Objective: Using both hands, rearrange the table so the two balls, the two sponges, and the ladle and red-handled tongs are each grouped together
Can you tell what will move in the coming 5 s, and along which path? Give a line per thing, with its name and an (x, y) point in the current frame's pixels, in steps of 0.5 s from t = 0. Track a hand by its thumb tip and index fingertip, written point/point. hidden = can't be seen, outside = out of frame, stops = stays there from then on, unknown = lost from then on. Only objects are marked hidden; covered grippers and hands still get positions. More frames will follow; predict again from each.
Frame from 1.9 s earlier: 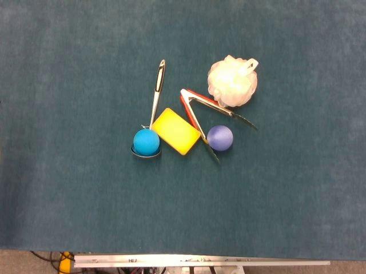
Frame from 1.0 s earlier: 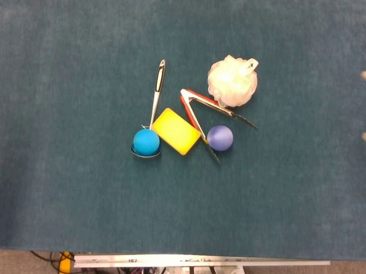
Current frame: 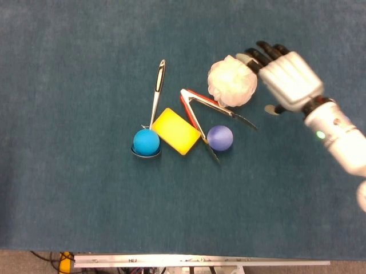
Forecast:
pink mesh bath sponge: (233, 82) (233, 82) (233, 82) (239, 83) (276, 72) (291, 67) (296, 66) stops
right robot hand: (266, 108)/(237, 56) (238, 100)/(212, 54) (237, 99)/(215, 55) (244, 95)/(229, 62) (284, 83)/(272, 50) (297, 84)/(282, 38) (285, 91)/(265, 39) (275, 110)/(247, 59) (265, 138)/(228, 95) (253, 156)/(212, 120) (241, 155)/(201, 119)

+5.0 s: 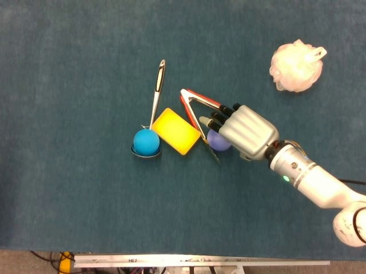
blue ball: (146, 142) (146, 142) (146, 142) (146, 142) (146, 142) (146, 142) (146, 142) (146, 142) (145, 142) (142, 134) (132, 111)
left robot hand: outside outside (67, 137)/(86, 109) (111, 138)/(134, 116) (125, 147)/(150, 118) (132, 149)/(156, 124) (134, 149)/(156, 127) (136, 149)/(156, 129) (135, 149)/(154, 129) (132, 142)/(151, 120) (123, 120)/(140, 96)
right robot hand: (241, 155)/(201, 119) (259, 147)/(220, 106) (286, 144)/(252, 96) (323, 144)/(296, 91) (332, 146)/(307, 92) (336, 146)/(313, 91) (339, 145)/(318, 90) (342, 143)/(321, 88) (343, 142)/(323, 86) (344, 141)/(325, 85) (345, 142)/(327, 86)

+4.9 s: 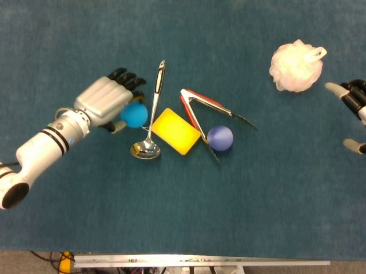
blue ball: (134, 114) (123, 96) (130, 95) (134, 95) stops
left robot hand: (125, 123)/(142, 99) (115, 105)/(129, 81) (123, 104)/(136, 81) (127, 105)/(140, 80) (125, 103)/(140, 75) (106, 113)/(123, 81) (85, 127)/(102, 93) (88, 144)/(104, 115) (110, 158)/(125, 133) (131, 165)/(146, 141) (138, 165)/(150, 144)
right robot hand: (345, 142)/(327, 86) (347, 142)/(329, 86) (350, 143)/(334, 86) (352, 142)/(336, 85) (353, 141)/(338, 84) (345, 144)/(327, 88) (332, 150)/(307, 98) (325, 153)/(298, 102) (329, 154)/(303, 102) (337, 154)/(313, 100) (341, 154)/(319, 99)

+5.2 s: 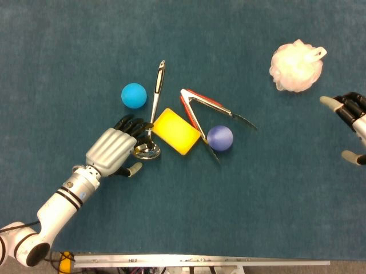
metal ladle: (152, 118) (152, 118) (155, 118) (158, 117) (168, 111) (170, 106) (141, 111) (152, 127) (128, 130) (92, 132) (84, 137)
yellow rectangular sponge: (176, 131) (176, 132) (178, 138) (182, 133) (191, 128) (189, 130) stops
left robot hand: (141, 164)/(151, 145) (144, 160)/(148, 149) (148, 162)/(148, 155) (152, 160)/(151, 153) (156, 154)/(155, 149) (154, 153)/(153, 148) (136, 162)/(133, 156) (128, 174)/(125, 168) (109, 178)/(106, 172) (89, 182)/(85, 175) (74, 184)/(70, 178)
right robot hand: (343, 154)/(321, 99) (344, 153)/(323, 98) (345, 152)/(325, 98) (345, 152)/(325, 98) (345, 152)/(325, 98) (345, 151)/(326, 97) (342, 152)/(322, 98) (341, 153)/(320, 99) (338, 153)/(317, 99) (335, 154)/(312, 101) (333, 154)/(311, 101)

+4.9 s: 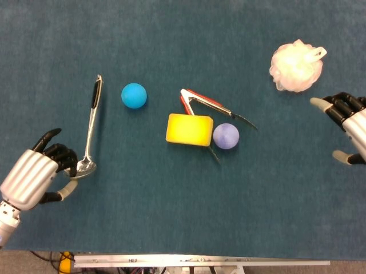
metal ladle: (89, 135) (65, 148) (80, 163) (79, 168) (79, 168) (79, 168) (79, 168) (79, 168) (84, 167) (90, 166) (96, 164)
left robot hand: (76, 182)/(72, 176) (65, 194)/(61, 187) (72, 210)/(69, 203) (68, 201)/(84, 179) (56, 186)/(77, 148) (46, 188)/(71, 148) (47, 200)/(71, 159) (53, 206)/(79, 166) (65, 205)/(95, 168) (79, 205)/(112, 171) (90, 204)/(125, 172)
right robot hand: (334, 154)/(312, 100) (329, 154)/(306, 102) (330, 155)/(307, 102) (333, 154)/(311, 101) (334, 153)/(312, 100) (334, 153)/(312, 100) (334, 154)/(312, 100) (336, 153)/(315, 99) (343, 153)/(325, 98) (350, 153)/(333, 98) (351, 153)/(334, 97)

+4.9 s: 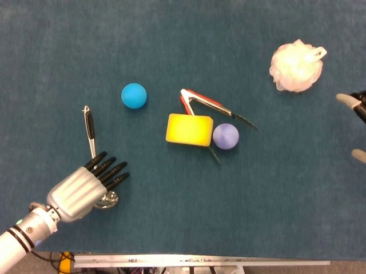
yellow rectangular sponge: (189, 130) (189, 130) (189, 130) (189, 130) (189, 130) (189, 130) (189, 130) (189, 130) (190, 131) (190, 131) (197, 122)
left robot hand: (92, 206)/(128, 175) (81, 197)/(114, 160) (56, 182)/(78, 137) (47, 177)/(67, 129) (51, 186)/(73, 139) (49, 193)/(71, 146) (44, 196)/(66, 149) (44, 197)/(65, 150) (42, 198)/(62, 150) (39, 199)/(59, 151) (38, 198)/(57, 149)
right robot hand: (353, 152)/(337, 96) (342, 154)/(322, 100) (309, 148)/(283, 108) (278, 144)/(250, 108) (241, 152)/(208, 113) (219, 152)/(185, 111) (205, 151)/(175, 114) (200, 150)/(172, 115) (198, 148)/(172, 116) (196, 147)/(172, 117) (208, 139)/(182, 106)

